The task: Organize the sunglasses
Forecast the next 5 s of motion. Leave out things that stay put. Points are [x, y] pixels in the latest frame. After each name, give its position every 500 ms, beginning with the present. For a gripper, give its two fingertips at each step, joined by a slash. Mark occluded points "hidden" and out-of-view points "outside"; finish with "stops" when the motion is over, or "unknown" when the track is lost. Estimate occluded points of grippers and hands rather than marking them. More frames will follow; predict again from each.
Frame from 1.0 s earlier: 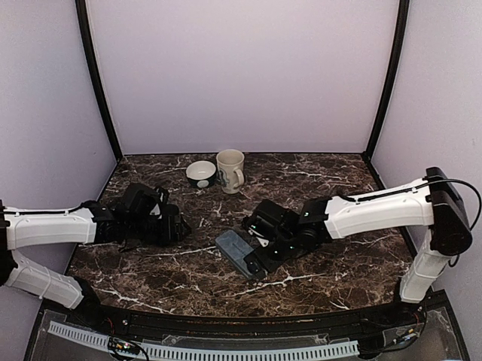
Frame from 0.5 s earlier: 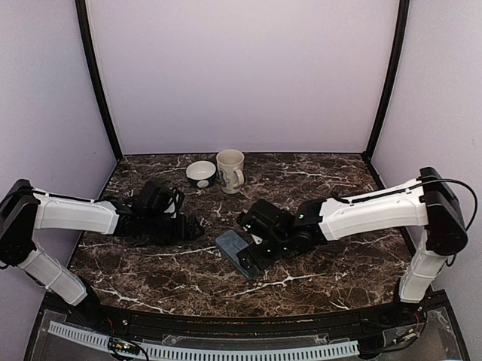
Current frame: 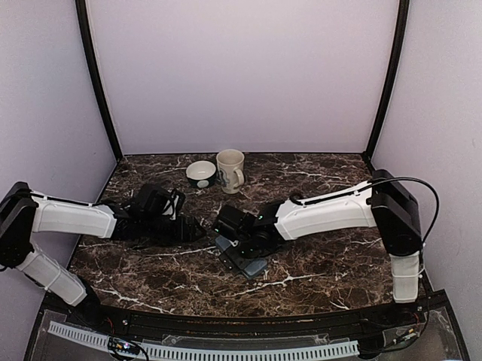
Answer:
blue-grey glasses case: [241, 253] [241, 253] [241, 253] [244, 250] [249, 245] stops
robot's left gripper: [186, 236]/[205, 233] [186, 235]/[205, 231] [188, 243]/[206, 240] [205, 241]/[222, 238] [222, 248]/[234, 247] [197, 220]/[218, 223] [141, 188]/[170, 188] [126, 173]/[156, 176] [120, 171]/[149, 174] stops
robot's right gripper: [229, 265]/[252, 245] [233, 264]/[249, 247] [236, 269]/[256, 244] [254, 271]/[279, 250] [270, 260]/[296, 244] [282, 231]/[312, 221] [330, 186]/[361, 188] [344, 171]/[375, 173] stops

